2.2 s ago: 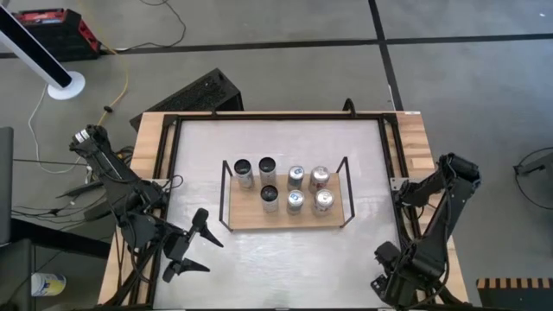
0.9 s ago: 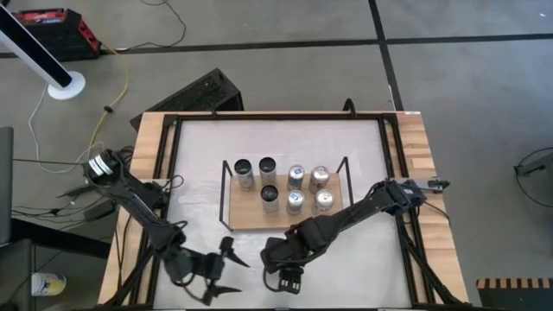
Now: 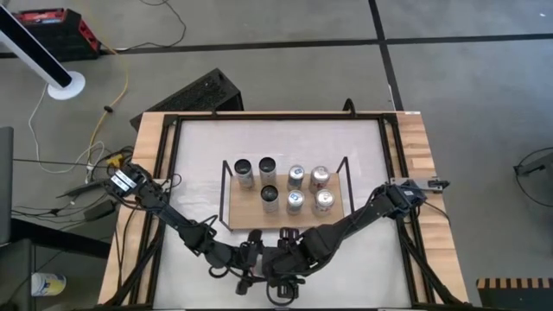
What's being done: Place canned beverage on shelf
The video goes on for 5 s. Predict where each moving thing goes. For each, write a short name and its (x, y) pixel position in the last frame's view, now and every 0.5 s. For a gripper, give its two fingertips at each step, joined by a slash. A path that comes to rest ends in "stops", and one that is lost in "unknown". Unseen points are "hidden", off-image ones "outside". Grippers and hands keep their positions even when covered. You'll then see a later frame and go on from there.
silver can with black top: (262, 266) (262, 267) (247, 278) (244, 277) (244, 273) (244, 273) (249, 271) (251, 267) (252, 263) stops
robot's left gripper: (277, 261)/(273, 282) (275, 267)/(270, 282) (259, 272)/(253, 289) (255, 271)/(250, 289) (251, 257)/(252, 274) (254, 264)/(252, 282) (257, 264)/(254, 283) (260, 258)/(258, 276) stops
robot's right gripper: (276, 272)/(278, 254) (274, 276)/(275, 252) (303, 276)/(306, 253) (269, 293)/(275, 271) (268, 269)/(270, 248) (271, 286)/(267, 262) (247, 287)/(248, 262) (237, 277)/(240, 253) (242, 274)/(246, 253) (239, 270)/(243, 252) (239, 270)/(242, 252)

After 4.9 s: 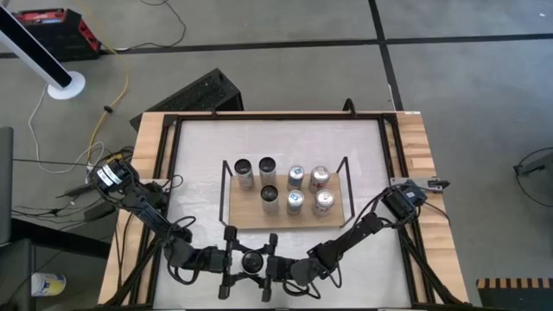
silver can with black top: (252, 262) (251, 266) (231, 273) (230, 277) (253, 273) (257, 271) stops
robot's left gripper: (260, 255)/(259, 273) (258, 257)/(257, 275) (239, 264)/(237, 284) (241, 269)/(237, 287) (263, 267)/(259, 284) (267, 264)/(263, 281) (268, 262)/(264, 279) (268, 260)/(263, 283) (266, 258)/(260, 285) (265, 262)/(261, 281) (265, 263)/(261, 281)
robot's right gripper: (239, 271)/(242, 252) (241, 277)/(243, 257) (256, 272)/(260, 246) (265, 280)/(270, 255) (266, 288)/(274, 262) (253, 286)/(260, 260) (250, 279)/(256, 256) stops

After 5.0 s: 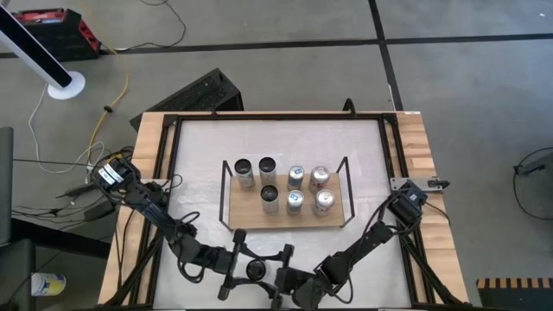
silver can with black top: (260, 270) (254, 272) (248, 274) (243, 271) (231, 258) (229, 259) (235, 251) (238, 248) (238, 248) (237, 251) (233, 232)
robot's left gripper: (265, 263)/(261, 281) (256, 266)/(251, 284) (256, 268)/(250, 285) (255, 267)/(249, 284) (234, 255)/(226, 275) (235, 256)/(226, 276) (242, 247)/(234, 267) (245, 242)/(238, 262) (244, 242)/(237, 262) (243, 243)/(236, 263) (235, 235)/(229, 255)
robot's right gripper: (254, 279)/(259, 257) (270, 280)/(277, 256) (273, 285)/(281, 261) (268, 285)/(274, 263) (264, 287)/(271, 263) (253, 276)/(261, 246) (235, 261)/(241, 231) (233, 250)/(237, 230) (233, 255)/(236, 235) (241, 263)/(242, 245) (269, 259)/(275, 236)

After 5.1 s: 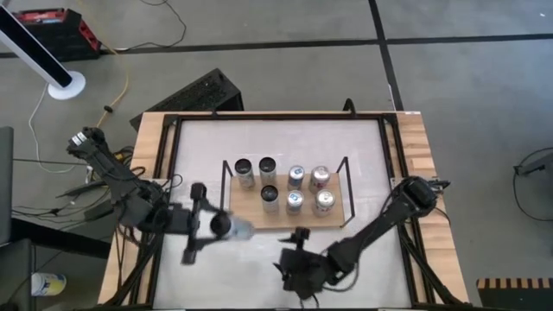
silver can with black top: (232, 227) (240, 209) (245, 198) (246, 199) (244, 200) stops
robot's left gripper: (234, 217)/(232, 238) (246, 184)/(250, 201) (250, 187)/(252, 203) (251, 187)/(252, 202) (251, 190)/(252, 205) (250, 188)/(252, 208) (250, 191)/(251, 208) stops
robot's right gripper: (273, 263)/(278, 240) (280, 276)/(285, 253) (280, 271)/(283, 259) (281, 264)/(281, 263) (281, 264)/(281, 263) (281, 264)/(281, 263) (280, 262)/(280, 261) stops

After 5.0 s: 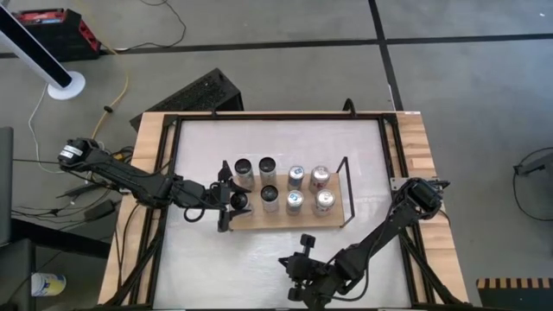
robot's left gripper: (252, 192)/(252, 209) (252, 192)/(252, 209) (254, 187)/(253, 209) (237, 179)/(236, 203) (223, 186)/(223, 208) (208, 176)/(207, 198) (210, 178)/(208, 198) (214, 185)/(210, 205) (216, 195)/(211, 214) stops
robot's right gripper: (279, 260)/(279, 258) (278, 259)/(279, 258) (279, 259)/(279, 258) (282, 259)/(282, 259) (309, 233)/(309, 232) (337, 199)/(337, 198) (350, 177)/(350, 176) (350, 183)/(350, 183) stops

